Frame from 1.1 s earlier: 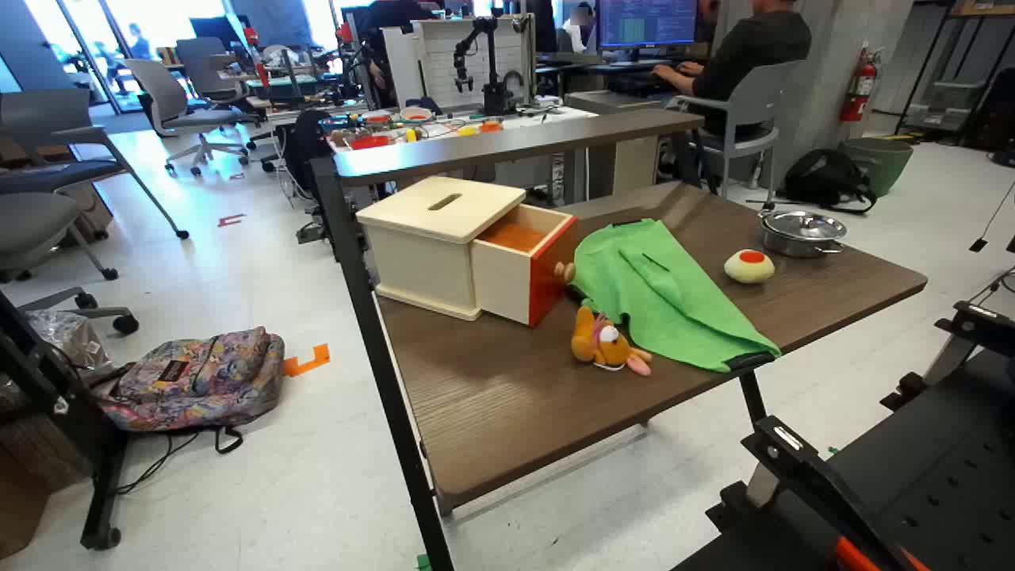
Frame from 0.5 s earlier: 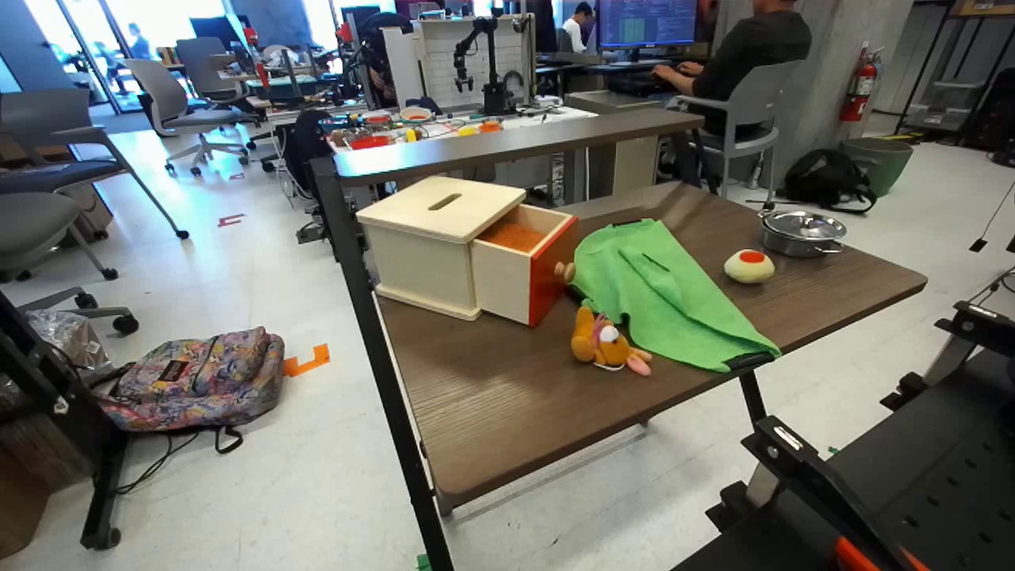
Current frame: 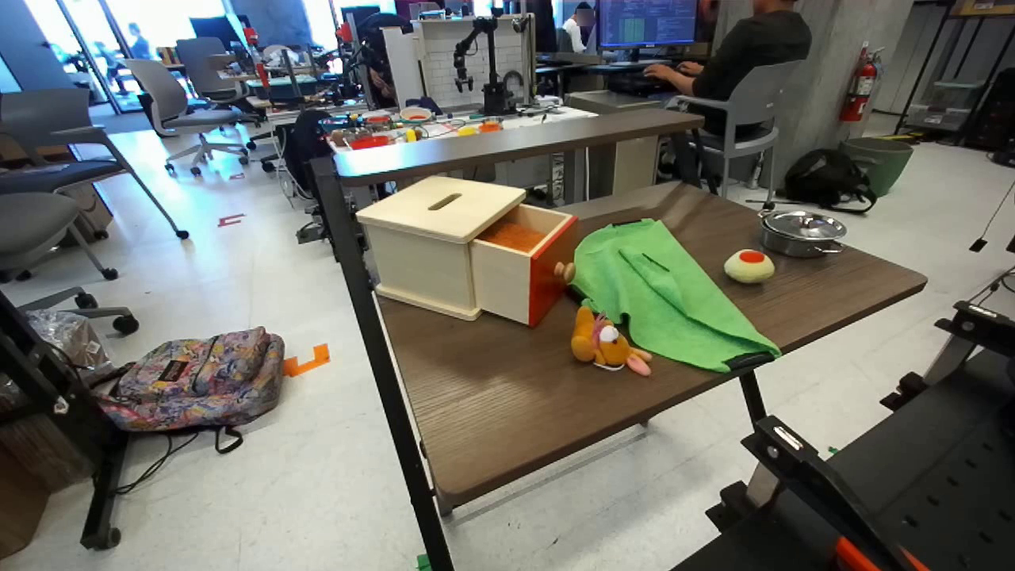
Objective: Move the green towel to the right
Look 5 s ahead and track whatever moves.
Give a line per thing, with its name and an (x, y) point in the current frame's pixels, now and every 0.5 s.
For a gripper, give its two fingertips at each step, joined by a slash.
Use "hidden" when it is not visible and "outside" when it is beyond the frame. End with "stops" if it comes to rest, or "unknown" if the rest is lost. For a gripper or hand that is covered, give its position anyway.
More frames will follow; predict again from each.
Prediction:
green towel: (663, 295) (663, 295) (663, 295) (663, 295) (663, 295) (662, 296) (656, 292) (654, 278) (651, 269) (650, 263) (650, 258)
gripper: outside (842, 16)/(781, 42) (762, 150)/(719, 179) (728, 228)/(691, 258) (691, 263)/(656, 294) (659, 283)/(627, 316) (649, 269)/(616, 301) (648, 256)/(614, 286) (660, 241)/(623, 264) (671, 229)/(632, 246) (669, 228)/(629, 245)

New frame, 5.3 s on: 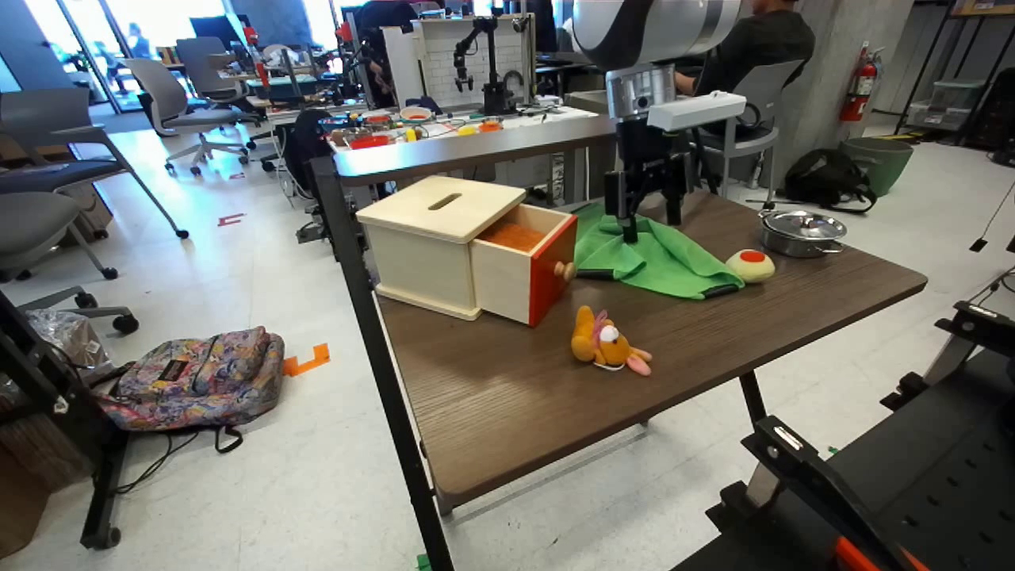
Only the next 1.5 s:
green towel: (650, 255) (655, 249) (666, 243) (672, 240)
gripper: (672, 225)/(633, 242) (690, 224)/(650, 240) (707, 218)/(665, 234) (719, 210)/(676, 226)

